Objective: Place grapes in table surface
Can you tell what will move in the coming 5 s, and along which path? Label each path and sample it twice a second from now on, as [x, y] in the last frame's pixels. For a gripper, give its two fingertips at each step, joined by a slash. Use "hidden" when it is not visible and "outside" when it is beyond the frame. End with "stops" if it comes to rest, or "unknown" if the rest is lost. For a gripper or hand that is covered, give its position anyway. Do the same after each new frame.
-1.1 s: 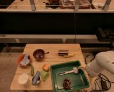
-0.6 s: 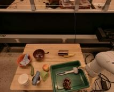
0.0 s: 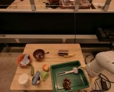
robot's right gripper: [90, 83]/[79, 68] [90, 83]/[79, 68] [90, 83]/[79, 68] [90, 83]/[79, 68] [90, 83]/[79, 68] [88, 82]/[75, 69] [88, 82]/[75, 69] [85, 80]/[72, 70] [79, 79]/[66, 72] [77, 79]/[63, 75] [76, 79]/[62, 76]

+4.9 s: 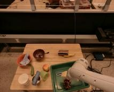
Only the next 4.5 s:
bunch of dark red grapes: [67, 84] [67, 84] [67, 84] [66, 85] [69, 83] [73, 78] [72, 63] [63, 51] [51, 49] [46, 50]
robot's right gripper: [77, 79]/[63, 76] [70, 80]/[57, 79] [70, 82]/[59, 82] [68, 82]/[64, 81] [67, 81]/[67, 81] [73, 75]/[72, 75] [73, 61]/[72, 61] [63, 47]/[62, 46] [53, 46]/[46, 40] [51, 52]/[42, 44]

